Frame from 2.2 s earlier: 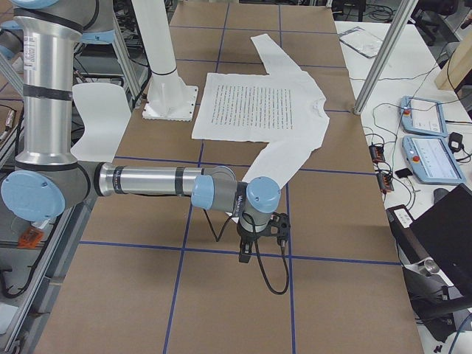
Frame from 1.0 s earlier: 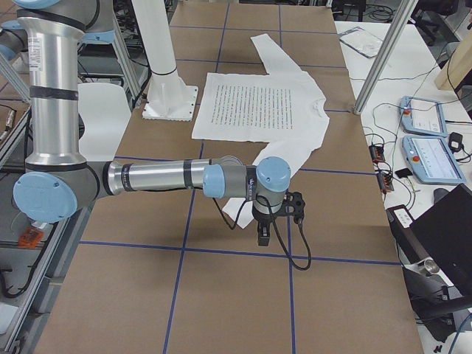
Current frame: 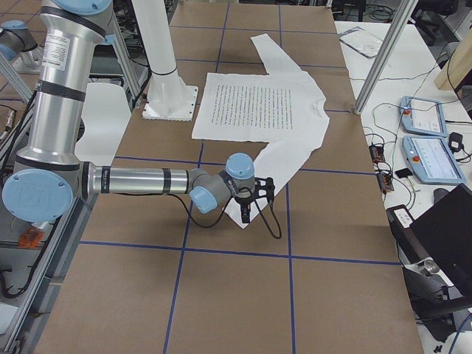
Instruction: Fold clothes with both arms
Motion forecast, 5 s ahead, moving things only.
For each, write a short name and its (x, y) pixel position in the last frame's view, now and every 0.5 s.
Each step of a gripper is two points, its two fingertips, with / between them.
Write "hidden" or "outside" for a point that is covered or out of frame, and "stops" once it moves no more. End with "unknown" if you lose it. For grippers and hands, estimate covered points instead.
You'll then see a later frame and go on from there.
white long-sleeve printed shirt: (268, 118) (268, 118) (268, 118) (268, 118) (268, 117) (268, 116) (268, 114) (267, 111) (266, 108) (265, 105) (265, 103)
robot's right gripper: (247, 198)/(247, 219) (243, 206)/(244, 226) (239, 209)/(240, 228) (237, 214)/(237, 230) (237, 213)/(238, 223) (241, 201)/(241, 201) (254, 170)/(254, 171) (276, 120)/(276, 121) (288, 87)/(288, 88) (286, 69)/(286, 69) (273, 65)/(273, 65)

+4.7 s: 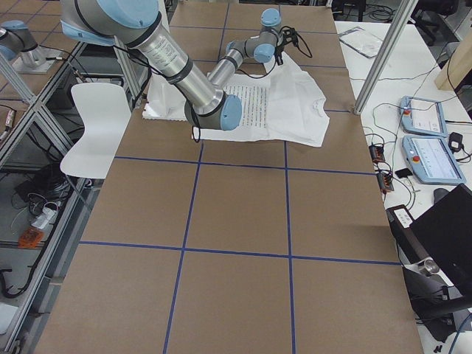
robot's left gripper: outside/(269, 2) outside/(269, 2) outside/(269, 2) outside/(269, 2) outside/(269, 2) outside/(269, 2) outside/(270, 1) outside/(272, 3) (264, 14)/(264, 20) (261, 25)/(262, 32) (262, 29)/(264, 36)
robot's right gripper: (280, 65)/(280, 65) (267, 66)/(268, 66) (259, 70)/(259, 71) (255, 72)/(255, 72) (262, 75)/(262, 75) (264, 74)/(264, 75) (264, 67)/(266, 75) (264, 68)/(266, 81) (267, 82)/(268, 94) (265, 93)/(266, 107) (261, 104)/(263, 118)

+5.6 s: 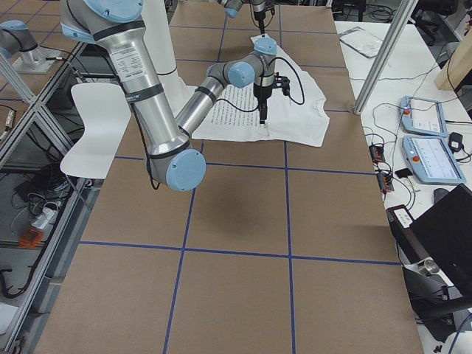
robot's left gripper: (262, 31)/(263, 39) (261, 33)/(262, 40) (260, 34)/(261, 40) (260, 35)/(261, 40) (260, 35)/(261, 40) (260, 35)/(261, 39) (260, 35)/(261, 39) (260, 37)/(261, 38) (261, 37)/(261, 37) (262, 37)/(262, 37) (275, 38)/(275, 38)

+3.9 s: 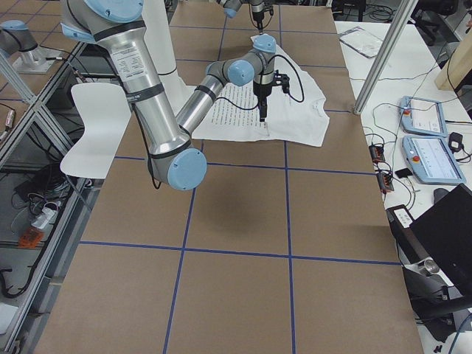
robot's left gripper: (261, 37)/(261, 37) (261, 37)/(261, 37) (272, 37)/(272, 37) (280, 50)/(280, 50) (277, 72)/(277, 72) (276, 84)/(276, 84) (271, 89)/(271, 90) (260, 96)/(261, 97) (254, 101)/(254, 101) (252, 105)/(253, 105) (256, 107)/(256, 107)
robot's right gripper: (260, 108)/(262, 121) (260, 108)/(262, 122) (261, 112)/(263, 126) (260, 118)/(261, 132) (260, 120)/(261, 134) (260, 123)/(261, 137) (260, 126)/(261, 139) (260, 127)/(260, 140) (260, 132)/(261, 146) (263, 145)/(265, 160) (264, 148)/(266, 162)

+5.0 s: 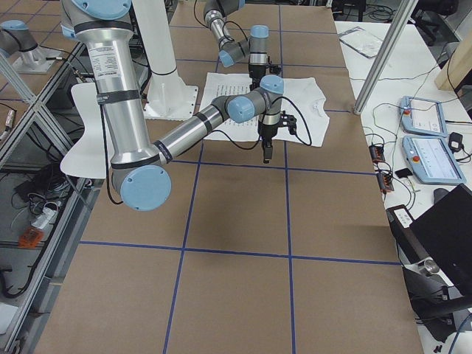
robot's left gripper: (256, 107)/(256, 107) (260, 109)/(260, 109) (262, 111)/(262, 111) (259, 109)/(265, 109) (257, 100)/(262, 101) (252, 76)/(254, 78) (247, 62)/(249, 64) stops
robot's right gripper: (264, 148)/(266, 162) (265, 149)/(267, 163) (265, 149)/(267, 164) (265, 148)/(267, 163) (262, 139)/(263, 154) (249, 124)/(248, 139) (226, 122)/(223, 136) (206, 126)/(202, 140) (200, 130)/(197, 142) (196, 130)/(194, 138) (196, 130)/(194, 135)

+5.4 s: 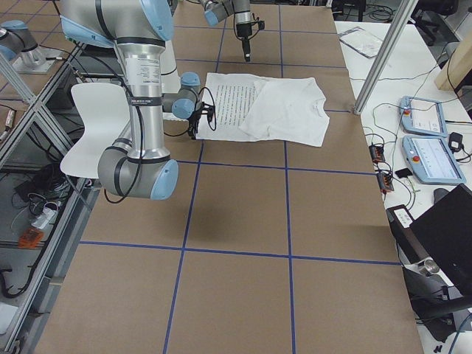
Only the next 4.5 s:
robot's left gripper: (247, 60)/(248, 63) (247, 60)/(248, 63) (247, 61)/(248, 63) (241, 62)/(243, 65) (219, 66)/(221, 71) (212, 69)/(214, 75) (209, 71)/(211, 78) stops
robot's right gripper: (196, 133)/(194, 139) (196, 135)/(194, 140) (195, 136)/(195, 137) (197, 129)/(197, 129) (201, 125)/(201, 126) stops

